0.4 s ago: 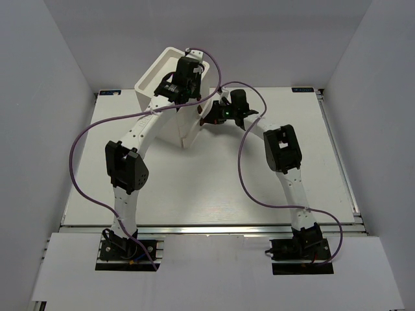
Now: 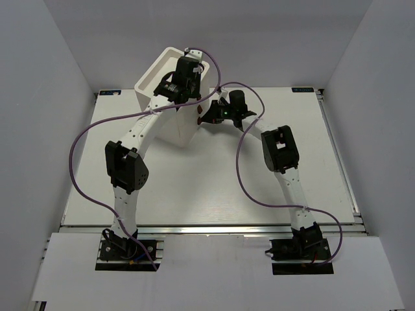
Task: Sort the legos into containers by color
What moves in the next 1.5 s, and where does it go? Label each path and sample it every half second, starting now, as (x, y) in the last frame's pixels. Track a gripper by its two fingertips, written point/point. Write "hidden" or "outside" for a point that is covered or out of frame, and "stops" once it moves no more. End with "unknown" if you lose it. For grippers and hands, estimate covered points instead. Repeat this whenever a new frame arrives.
robot's left gripper: (192, 90)/(197, 91) (188, 91)/(204, 91) (175, 90)/(196, 89) (183, 110)/(202, 112)
robot's right gripper: (200, 120)/(200, 120) (212, 128)/(220, 126) (239, 131)/(251, 120) (251, 133)/(265, 122)

